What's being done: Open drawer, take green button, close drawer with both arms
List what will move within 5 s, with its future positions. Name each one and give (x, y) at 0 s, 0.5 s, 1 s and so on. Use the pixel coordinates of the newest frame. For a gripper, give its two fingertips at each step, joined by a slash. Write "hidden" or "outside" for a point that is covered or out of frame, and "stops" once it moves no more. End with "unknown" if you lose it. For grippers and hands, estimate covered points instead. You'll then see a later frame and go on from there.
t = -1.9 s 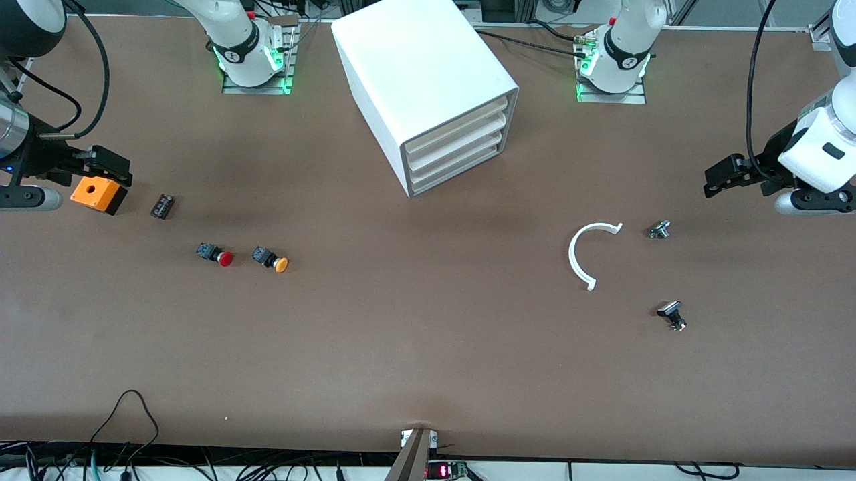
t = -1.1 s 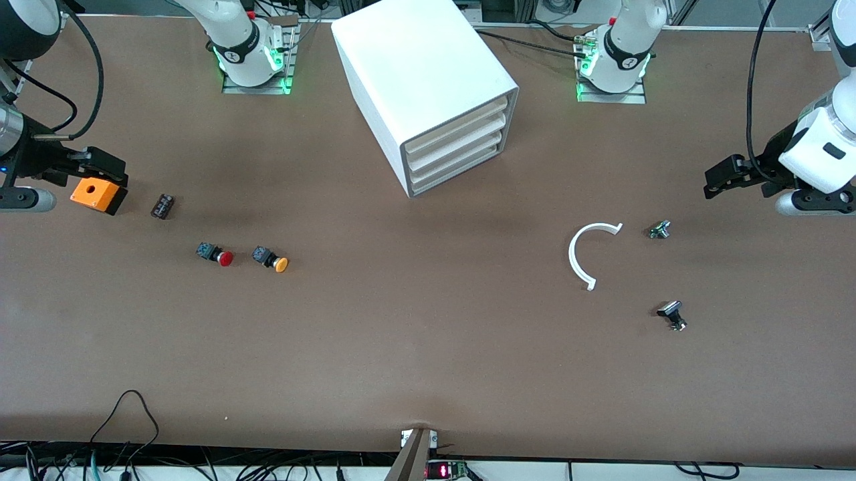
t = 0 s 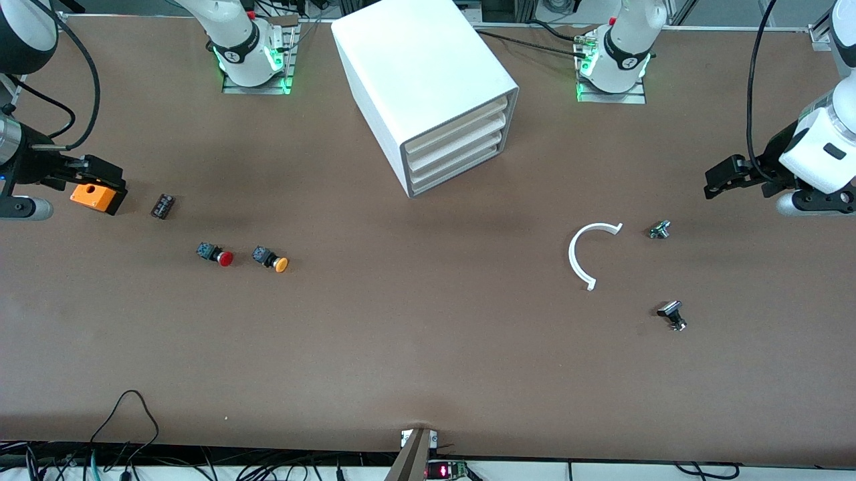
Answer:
white drawer: (435, 128) (435, 128) (435, 128) (435, 128) (435, 128) (435, 128) (435, 128) (435, 128) (435, 128) (445, 141) (461, 165)
green push button: hidden hidden hidden hidden hidden hidden hidden hidden hidden (453, 156) (465, 175)
robot's left gripper: (708, 194)/(761, 192) (707, 194)/(760, 192) (693, 192)/(745, 192) (663, 195)/(708, 197) (588, 183)/(619, 187) (532, 175)/(553, 186) (497, 158)/(512, 171) (478, 144)/(490, 158) (470, 140)/(477, 148) (473, 146)/(475, 148) (509, 197)/(511, 199)
robot's right gripper: (66, 185)/(121, 188) (69, 188)/(123, 190) (74, 194)/(128, 196) (82, 198)/(134, 200) (82, 199)/(134, 200) (92, 202)/(142, 204) (108, 209)/(155, 209) (127, 215)/(173, 212) (136, 217)/(182, 213) (135, 222)/(182, 217) (133, 230)/(180, 224)

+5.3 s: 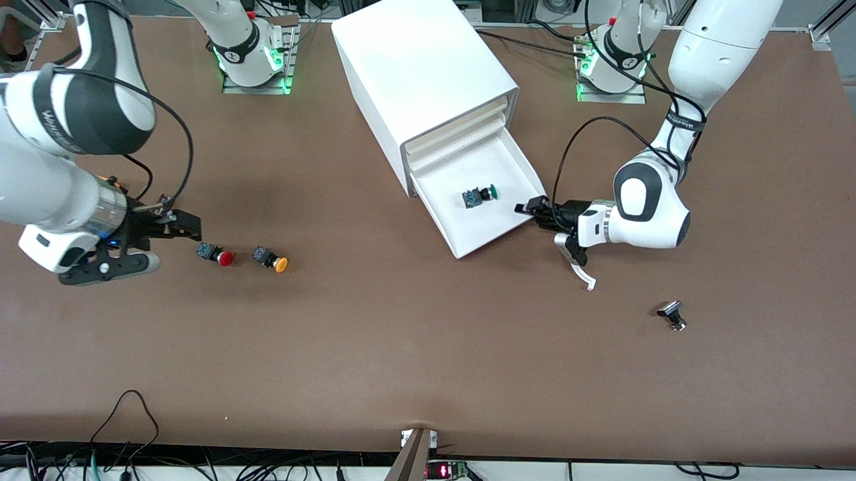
robot's left gripper: (516, 211)/(520, 215) (529, 228)/(546, 245) (620, 241)/(649, 267) (710, 174)/(758, 198) (720, 177)/(777, 185) stops
robot's right gripper: (150, 246)/(198, 237) (186, 261)/(232, 241) (274, 247)/(312, 216) (338, 233)/(356, 191) (385, 236)/(390, 195) (441, 215)/(433, 177) (462, 197)/(449, 163) (465, 225)/(454, 193) (475, 219)/(463, 188) stops

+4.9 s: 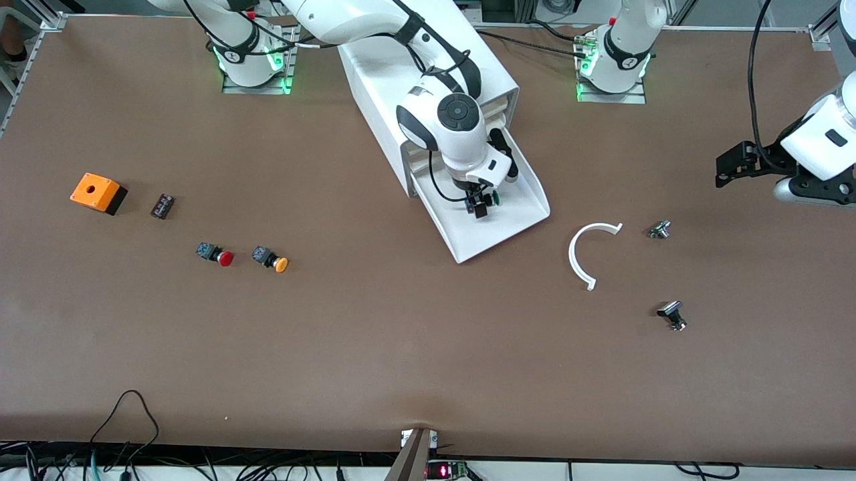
green push button: (481, 202) (481, 202) (481, 204) (483, 209) (446, 237) (378, 275) (326, 291) (282, 309) (275, 311) stops
robot's left gripper: (719, 183)/(775, 189) (719, 183)/(775, 189) (718, 183)/(774, 189) (718, 183)/(774, 189) (718, 183)/(774, 189) (718, 181)/(773, 187) (718, 181)/(774, 187) (719, 182)/(775, 188) (720, 185)/(776, 192) (713, 194)/(767, 200) (692, 212)/(744, 219)
robot's right gripper: (477, 213)/(466, 183) (477, 212)/(468, 187) (475, 212)/(470, 197) (480, 217)/(476, 203) (446, 241)/(448, 225) (367, 274)/(376, 258) (295, 290)/(309, 278) (266, 307)/(279, 296) (256, 312)/(267, 299) (259, 312)/(286, 282) (261, 276)/(294, 246)

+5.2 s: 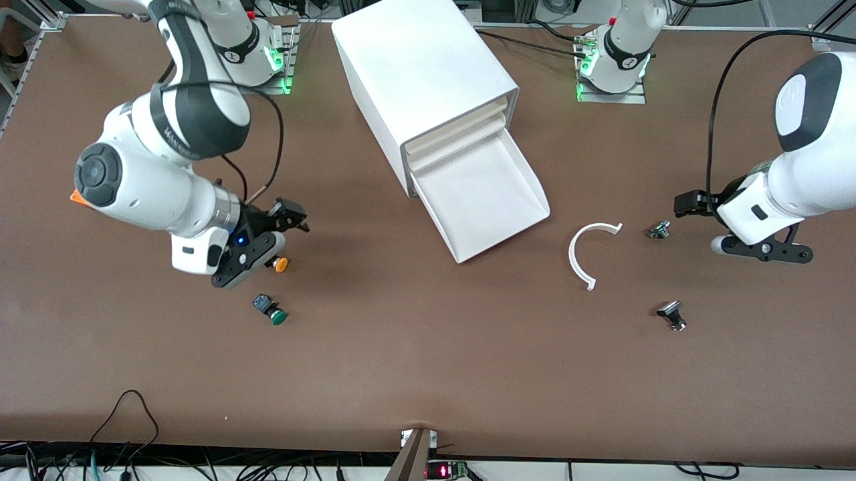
white drawer: (477, 191) (477, 191) (477, 191) (477, 191) (475, 189) (454, 154) (442, 137) (435, 128) stops
robot's left gripper: (678, 213)/(726, 218) (612, 240)/(653, 232) (545, 259)/(579, 246) (514, 261)/(545, 247) (499, 246)/(529, 232) (477, 209)/(508, 197) (455, 179)/(487, 169) (455, 170)/(486, 161) (517, 223)/(549, 215) (611, 211)/(652, 215) (679, 177)/(732, 181)
robot's right gripper: (270, 256)/(304, 229) (263, 224)/(306, 212) (157, 205)/(208, 203) (82, 180)/(138, 181) (57, 181)/(111, 184) (43, 165)/(99, 167) (58, 156)/(112, 156) (57, 155)/(111, 155) (72, 157)/(125, 156) (64, 151)/(117, 151) (62, 149)/(115, 151)

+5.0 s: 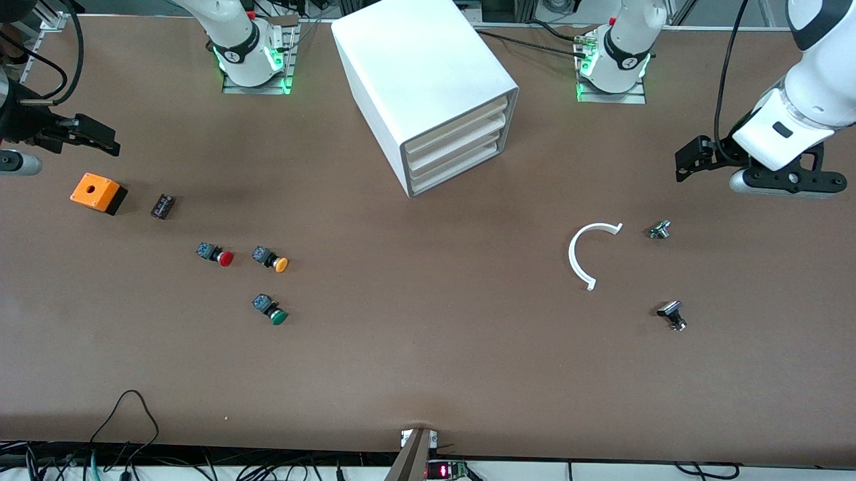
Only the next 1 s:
robot's left gripper: (680, 177)/(732, 181) (699, 181)/(751, 182) (720, 182)/(775, 181)

